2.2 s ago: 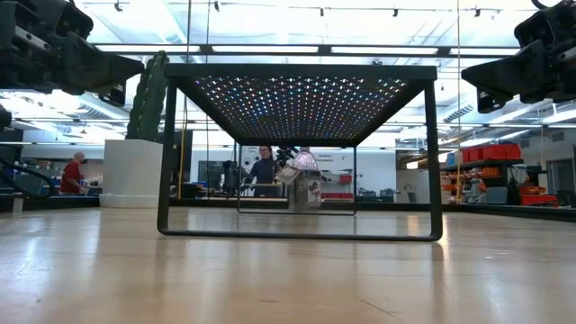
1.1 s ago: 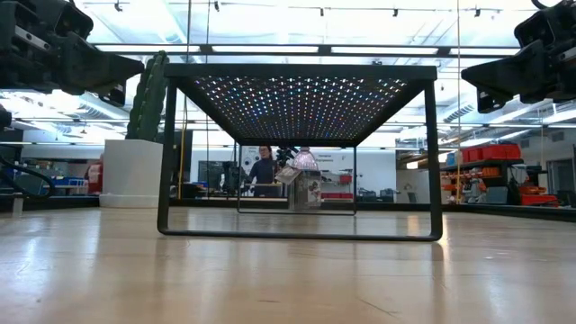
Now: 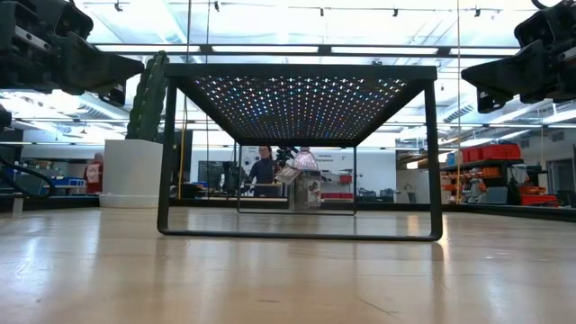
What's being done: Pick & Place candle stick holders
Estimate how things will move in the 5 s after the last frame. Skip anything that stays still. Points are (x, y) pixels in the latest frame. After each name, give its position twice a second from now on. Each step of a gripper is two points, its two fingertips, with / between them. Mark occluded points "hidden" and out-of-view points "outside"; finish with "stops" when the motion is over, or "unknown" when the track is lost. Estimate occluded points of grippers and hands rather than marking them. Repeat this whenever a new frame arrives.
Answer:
robot's left gripper: (138, 68)/(137, 68) (138, 68)/(137, 68) (138, 68)/(137, 68) (138, 69)/(138, 68) (139, 47)/(139, 47) outside outside outside outside outside outside

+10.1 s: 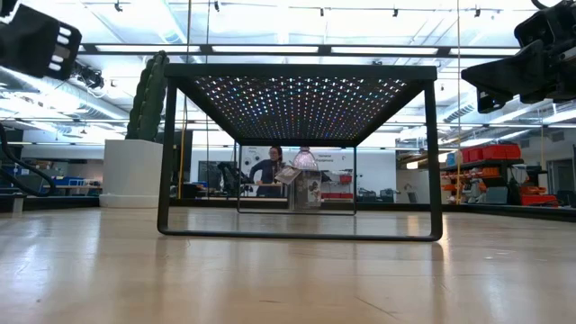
robot's left gripper: outside outside (7, 0)/outside outside (17, 1)/outside (1, 5)/outside outside outside outside outside outside

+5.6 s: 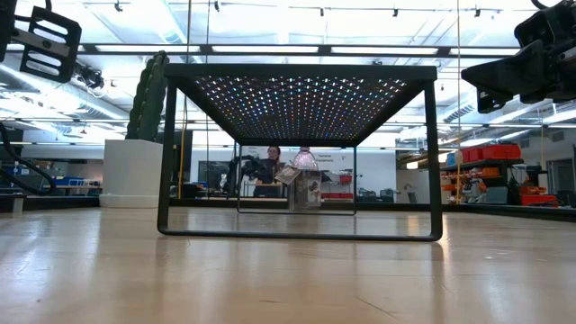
clear ribbed glass candlestick holder: hidden hidden hidden hidden (180, 0) (210, 12) (227, 30) (240, 45) (247, 55) (247, 51) (256, 67)
robot's left gripper: outside outside outside outside outside outside (255, 17)/(253, 7) (268, 50)/(267, 43) (271, 58)/(271, 52) (272, 55)/(272, 48) (280, 73)/(280, 67)

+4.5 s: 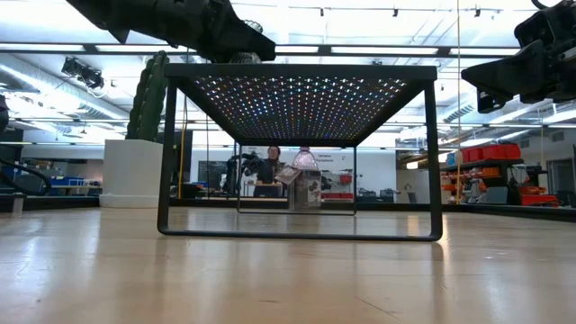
clear ribbed glass candlestick holder: (247, 51) (256, 67) (256, 64) (256, 64) (256, 64) (257, 62) (257, 62) (257, 66) (256, 69) hidden hidden
robot's left gripper: (272, 55)/(272, 48) (280, 73)/(280, 67) (281, 69)/(281, 61) (281, 69)/(281, 62) (281, 69)/(281, 62) (282, 68)/(281, 61) (281, 69)/(281, 61) (279, 75)/(278, 67) (279, 76)/(278, 67) (280, 77)/(278, 63) (280, 79)/(278, 60)

